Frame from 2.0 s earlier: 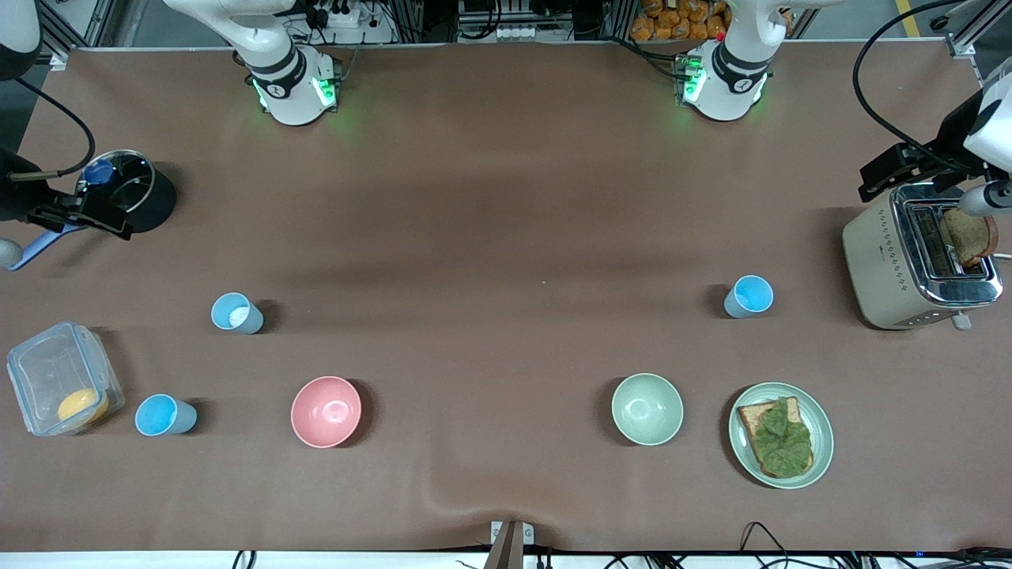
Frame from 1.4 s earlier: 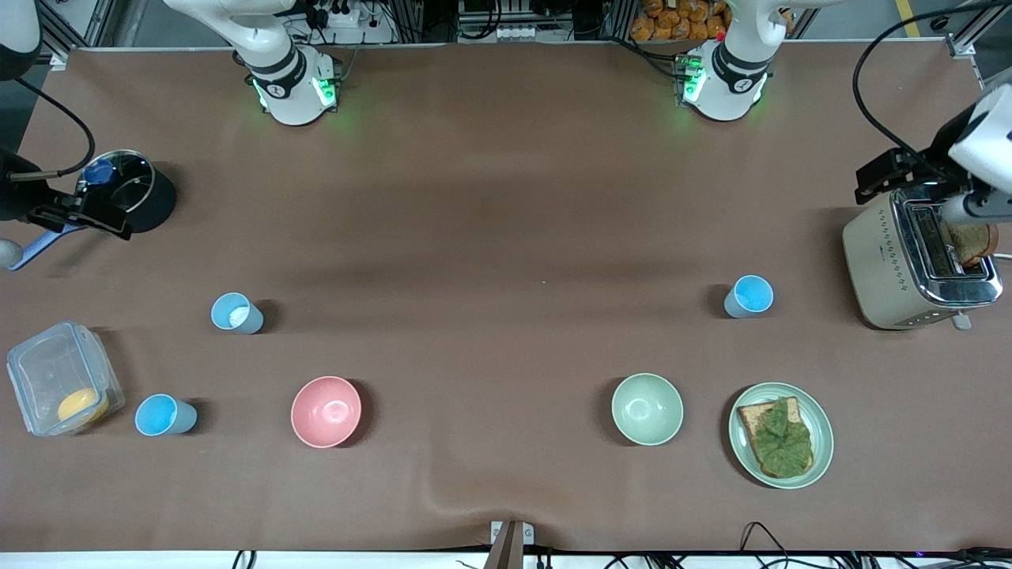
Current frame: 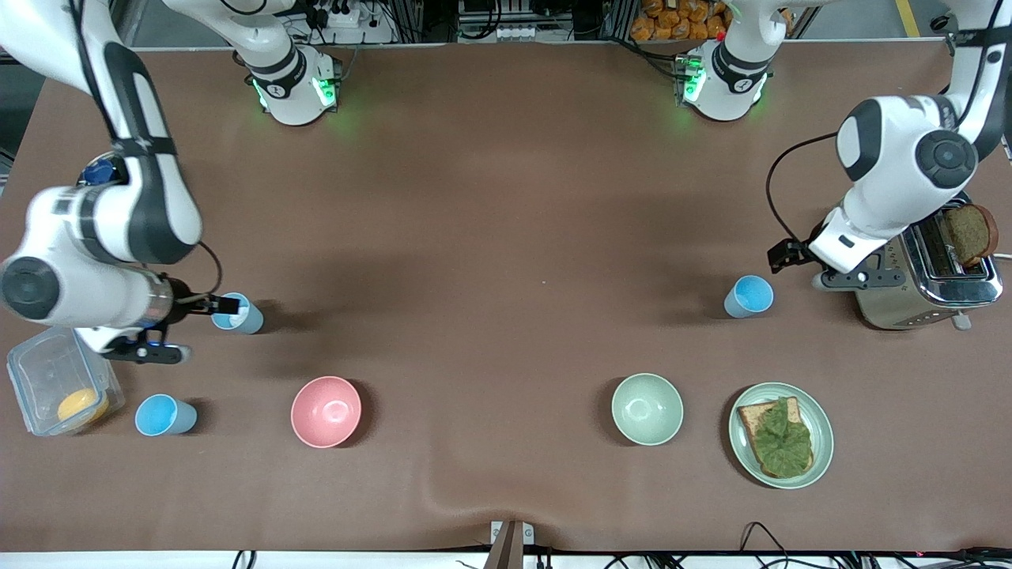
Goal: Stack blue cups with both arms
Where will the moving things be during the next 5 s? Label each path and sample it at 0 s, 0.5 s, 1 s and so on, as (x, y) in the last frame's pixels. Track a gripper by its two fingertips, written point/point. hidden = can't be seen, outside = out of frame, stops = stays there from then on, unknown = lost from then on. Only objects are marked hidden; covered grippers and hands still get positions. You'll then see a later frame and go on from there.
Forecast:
pale blue cup: (237, 313) (237, 313) (238, 313) (240, 313) (243, 311) (323, 301) (412, 294) (449, 301) (459, 303) stops
bright blue cup: (748, 297) (748, 297) (748, 297) (748, 297) (745, 297) (763, 296) (774, 281) (750, 268) (689, 259) (621, 255) (528, 273)
robot's left gripper: (776, 270)/(823, 269) (760, 295)/(805, 294) (757, 300)/(800, 299) (758, 299)/(799, 298) (753, 301)/(764, 301) (781, 299)/(782, 299) (797, 285)/(799, 285) (774, 271)/(776, 271) (705, 258)/(707, 257) (637, 252)/(639, 252) (542, 270)/(544, 269)
robot's right gripper: (187, 302)/(234, 305) (215, 304)/(259, 307) (227, 305)/(269, 307) (244, 304)/(263, 305) (257, 309)/(258, 309) (335, 299)/(336, 299) (431, 285)/(432, 285) (466, 293)/(467, 293) (466, 294)/(476, 297) (422, 299)/(462, 312) (288, 297)/(335, 304)

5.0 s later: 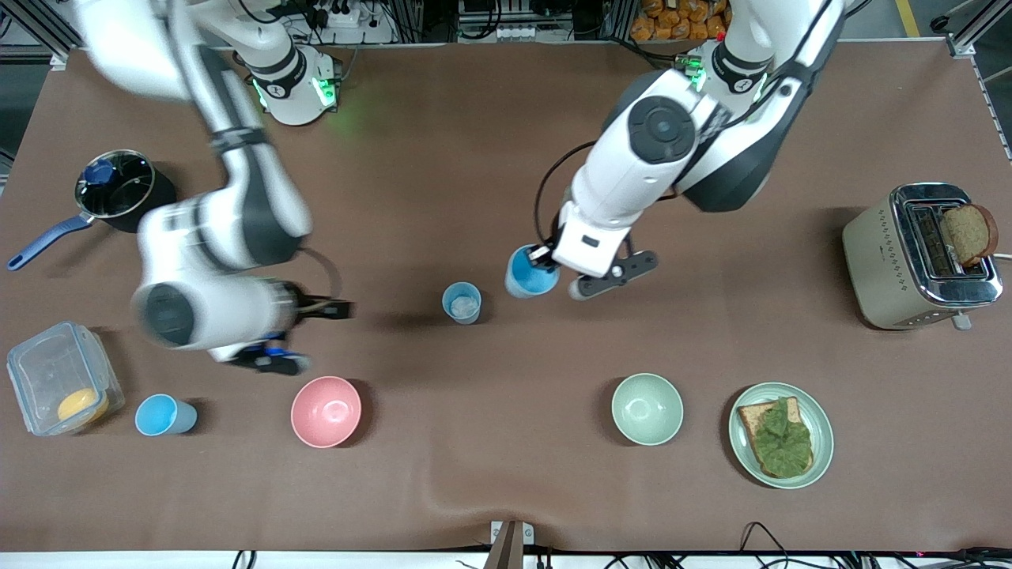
bright blue cup: (531, 272) (483, 283) (462, 290) stops
robot's left gripper: (548, 268)/(549, 267) (496, 281)/(497, 280) (478, 285)/(480, 285) (479, 288)/(480, 288) (470, 303)/(490, 298) (581, 321)/(633, 305) (735, 297)/(794, 284) (819, 264)/(884, 264) (842, 212)/(908, 212) (843, 204)/(908, 203) (854, 209)/(921, 209)
robot's right gripper: (300, 297)/(346, 304) (181, 295)/(230, 298) (85, 231)/(141, 236) stops

